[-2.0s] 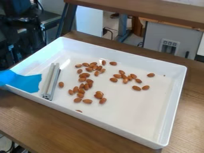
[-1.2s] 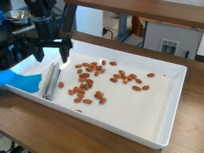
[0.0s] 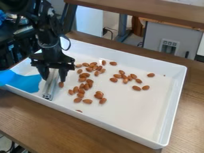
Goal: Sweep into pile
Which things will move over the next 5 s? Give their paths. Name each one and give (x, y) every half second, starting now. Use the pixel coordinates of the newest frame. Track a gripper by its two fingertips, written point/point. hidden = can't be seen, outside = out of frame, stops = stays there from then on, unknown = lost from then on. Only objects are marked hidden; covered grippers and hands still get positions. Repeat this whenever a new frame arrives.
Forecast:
silver aluminum bar: (51, 81) (57, 81) (81, 78) (109, 80) (137, 82) (151, 80) (107, 54) (78, 66) (69, 77) (67, 85) (66, 90)
brown almonds: (101, 80) (103, 80) (106, 80) (117, 80) (133, 82) (145, 84) stops
black robot gripper: (45, 80)/(63, 82) (52, 79)/(64, 81) (76, 78)/(87, 78) (103, 79)/(115, 79) (131, 80)/(143, 80) (144, 79)/(157, 78) (101, 55)/(113, 55) (72, 66)/(85, 66) (61, 74)/(74, 74) (60, 84)/(72, 83) (60, 89)/(72, 88)

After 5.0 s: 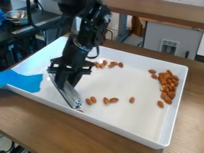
silver aluminum bar: (66, 90) (65, 94) (73, 94) (102, 88) (138, 84) (155, 85) (120, 66) (82, 48) (82, 54) (82, 61) (83, 67)
brown almonds: (143, 84) (143, 84) (144, 84) (146, 83) (152, 82) (156, 82) (156, 82) stops
black robot gripper: (60, 89)/(72, 88) (59, 93)/(71, 92) (67, 93)/(79, 92) (96, 87)/(107, 86) (133, 84)/(143, 82) (149, 84)/(160, 82) (114, 65)/(126, 64) (77, 46)/(88, 48) (78, 52)/(89, 55) (79, 58)/(89, 61) (80, 63)/(89, 67)

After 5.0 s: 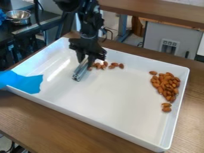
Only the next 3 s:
silver aluminum bar: (83, 67) (98, 71) (132, 81) (148, 82) (106, 63) (62, 72) (53, 81)
brown almonds: (154, 83) (157, 84) (163, 85) (169, 90) stops
black robot gripper: (80, 63)/(89, 67) (95, 66)/(105, 70) (128, 76)/(139, 80) (143, 78)/(155, 81) (101, 60)/(113, 62) (57, 68)/(70, 68) (48, 76)/(64, 74)

